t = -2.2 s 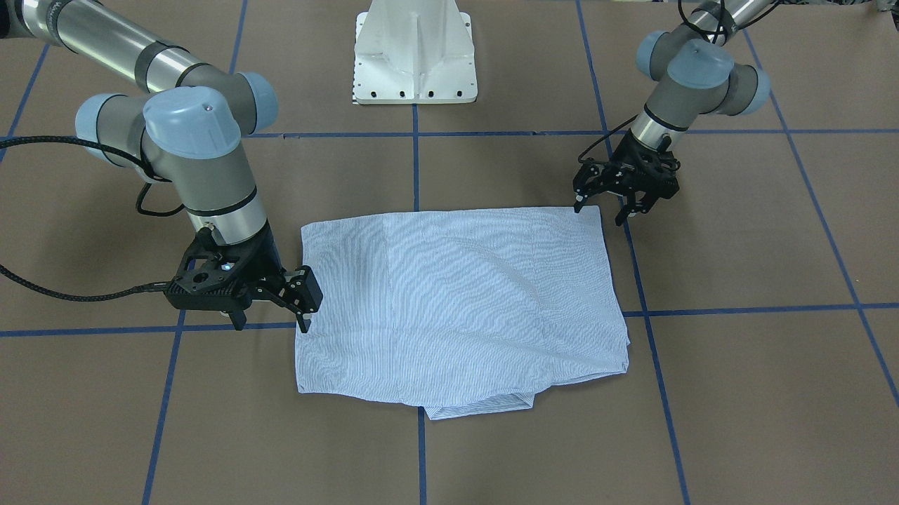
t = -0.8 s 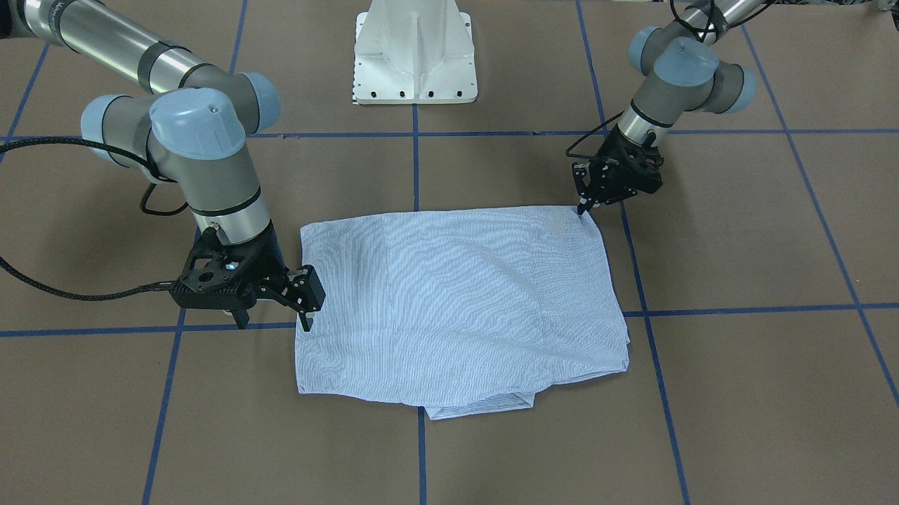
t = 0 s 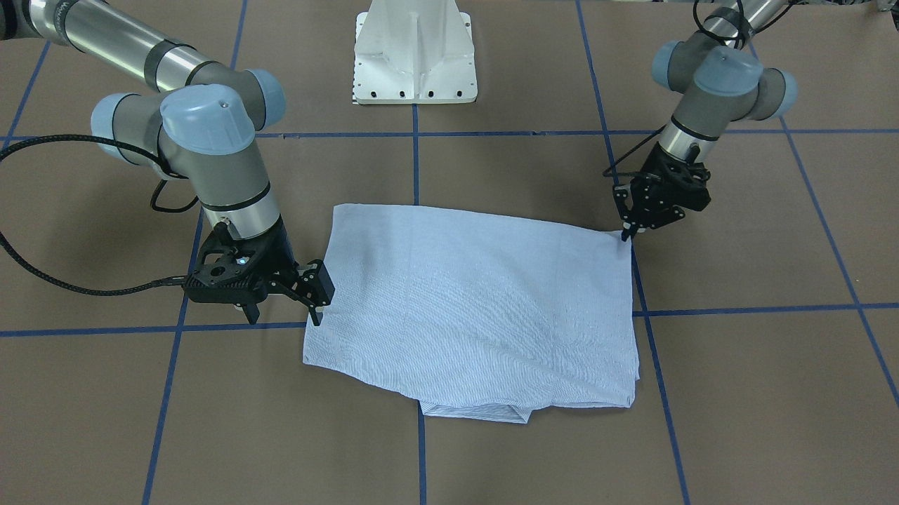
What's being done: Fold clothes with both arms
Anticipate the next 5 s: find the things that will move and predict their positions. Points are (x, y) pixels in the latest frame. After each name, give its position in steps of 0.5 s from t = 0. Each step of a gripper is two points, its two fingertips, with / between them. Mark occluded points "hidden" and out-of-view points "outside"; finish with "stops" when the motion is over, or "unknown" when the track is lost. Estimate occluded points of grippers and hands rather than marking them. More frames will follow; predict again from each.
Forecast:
light blue striped shirt: (475, 311) (545, 346) (556, 355) (560, 362) stops
robot's left gripper: (646, 258)/(646, 257) (715, 372)/(715, 372) (714, 463)/(713, 463) (725, 436)/(689, 428) (736, 415)/(674, 399) (734, 412)/(673, 397) (734, 412)/(672, 396) (732, 410)/(671, 394) stops
robot's right gripper: (321, 318)/(263, 317) (353, 298)/(298, 297) (402, 272)/(348, 271) (434, 245)/(383, 237) (452, 229)/(408, 215) (472, 245)/(429, 228) (473, 257)/(431, 240) (471, 258)/(432, 241) (467, 257)/(443, 245) (465, 252)/(457, 249) (470, 250)/(468, 250)

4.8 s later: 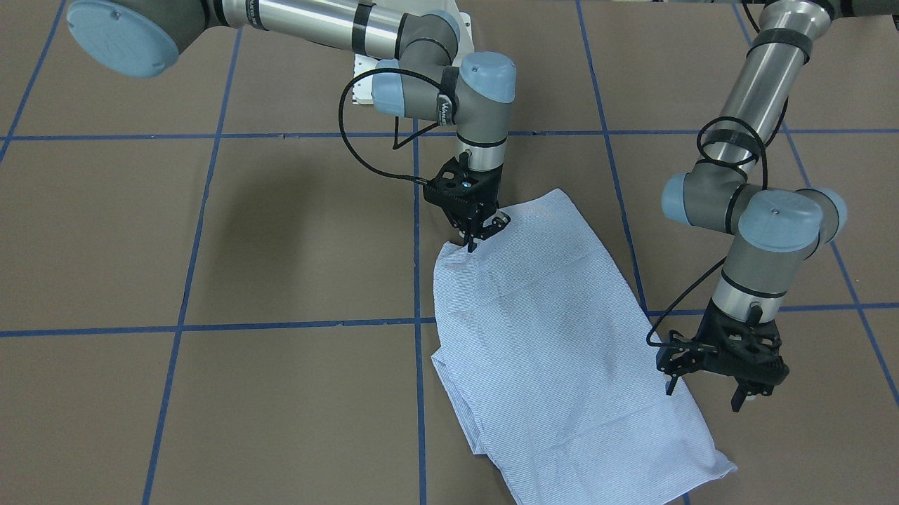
robot's left gripper: (730, 410)/(669, 394) (710, 383)/(651, 365) (662, 280)/(614, 264) (588, 210)/(551, 204) (558, 205)/(528, 205) (543, 202)/(514, 202) (532, 194)/(505, 194) (525, 196)/(508, 197) (527, 197)/(510, 198) (526, 197)/(512, 198) (519, 198)/(519, 198)
robot's right gripper: (469, 249)/(468, 249) (458, 253)/(456, 253) (437, 248)/(436, 247) stops

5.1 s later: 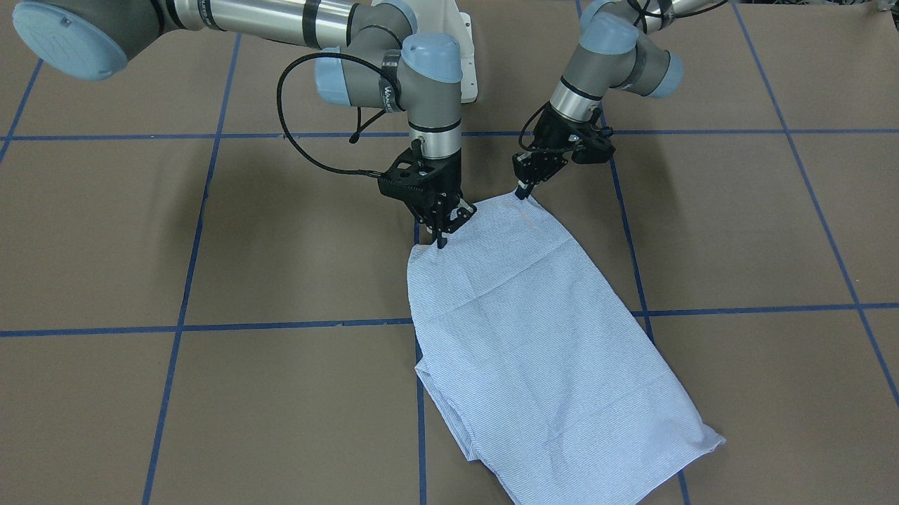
light blue striped shirt: (548, 356) (508, 326) (462, 264) (440, 226) (434, 216) (442, 237) (450, 262) (453, 276) (454, 283) stops
robot's left gripper: (518, 196)/(518, 196) (498, 153)/(498, 153) (481, 108)/(481, 108) (479, 72)/(479, 72) (485, 87)/(484, 87) (509, 165)/(509, 165) (541, 248)/(541, 248) (556, 290)/(556, 290) (567, 296)/(549, 295) (632, 242)/(578, 227) (798, 196)/(730, 178)
robot's right gripper: (438, 244)/(436, 244) (403, 218)/(402, 218) (385, 140)/(384, 140) (374, 94)/(372, 94) (376, 110)/(375, 110) (398, 193)/(396, 193) (434, 279)/(432, 279) (436, 314)/(434, 314) (462, 324)/(430, 319) (400, 299)/(339, 293) (195, 231)/(120, 234)

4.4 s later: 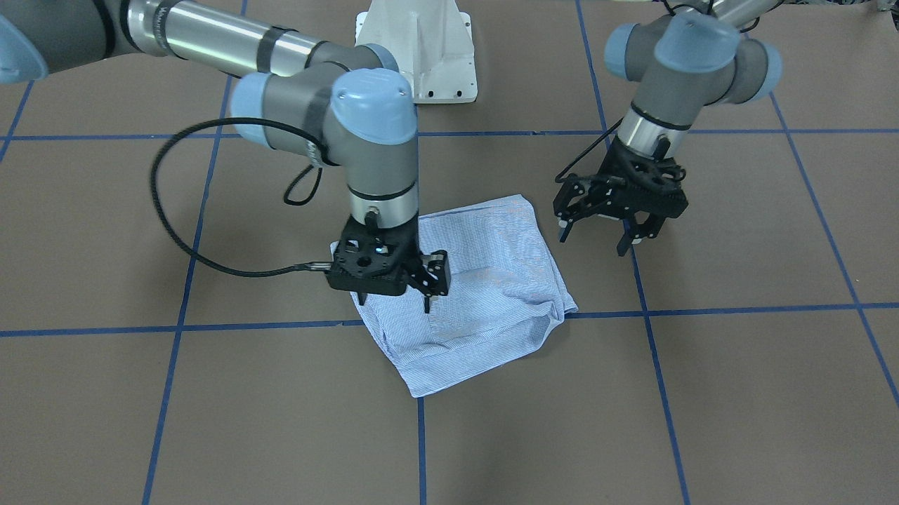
robot's left gripper: (613, 255)/(564, 243) (757, 199)/(692, 181) outside outside outside outside outside outside stops
robot's right gripper: (425, 308)/(366, 301) (236, 241)/(165, 242) (1, 197)/outside outside outside outside outside outside outside stops

